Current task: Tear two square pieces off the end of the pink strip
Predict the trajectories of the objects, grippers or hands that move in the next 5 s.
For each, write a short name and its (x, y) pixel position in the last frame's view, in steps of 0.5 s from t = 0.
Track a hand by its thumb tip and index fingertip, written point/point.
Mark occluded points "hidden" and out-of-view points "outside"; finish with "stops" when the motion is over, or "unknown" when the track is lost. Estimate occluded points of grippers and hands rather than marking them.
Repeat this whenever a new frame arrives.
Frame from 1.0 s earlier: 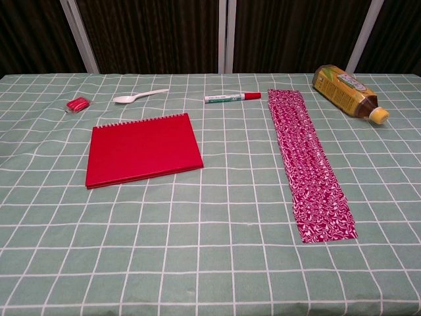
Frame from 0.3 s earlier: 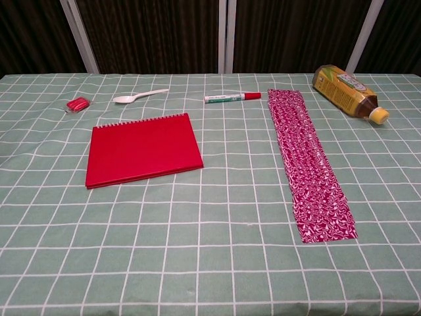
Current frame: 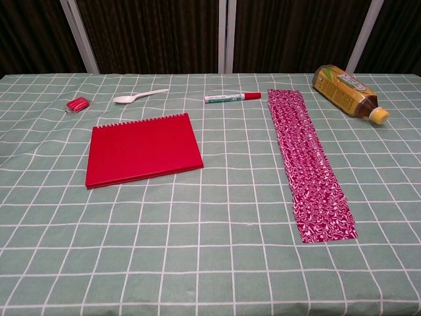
pink patterned card: (326, 224) (326, 224) (326, 224) (326, 224) (326, 224) (323, 226) (314, 228) (302, 230) (281, 230) (260, 224) (246, 217)
pink patterned card: (323, 217) (323, 217) (323, 217) (323, 217) (323, 217) (321, 217) (316, 217) (312, 219) (308, 221) (304, 223) (303, 223)
pink patterned card: (322, 211) (322, 211) (322, 211) (322, 211) (322, 211) (320, 212) (317, 213) (313, 214) stops
right robot hand: outside outside (415, 171)/(391, 150) (403, 220)/(361, 205) (389, 234)/(343, 216) (379, 239)/(333, 221) (369, 241)/(322, 223) (356, 243)/(310, 225) (336, 244)/(291, 226) (312, 235)/(269, 219) (300, 225)/(258, 209)

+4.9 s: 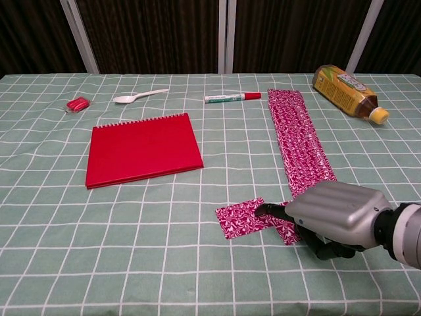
pink patterned card: (303, 223) (303, 223) (304, 223) (309, 223) (334, 221) (368, 220) (396, 218) (402, 218) (403, 218) (409, 219) (419, 220)
pink patterned card: (311, 215) (311, 215) (312, 215) (314, 215) (329, 213) (343, 213) (347, 212) stops
right robot hand: (297, 227)/(255, 212) (312, 221)/(270, 205) (344, 231)/(299, 214) (348, 233)/(304, 217) (373, 235)/(327, 216) (407, 236)/(358, 215) (419, 234)/(394, 213) (420, 226)/(408, 204) (420, 234)/(387, 213) (420, 237)/(394, 216) outside

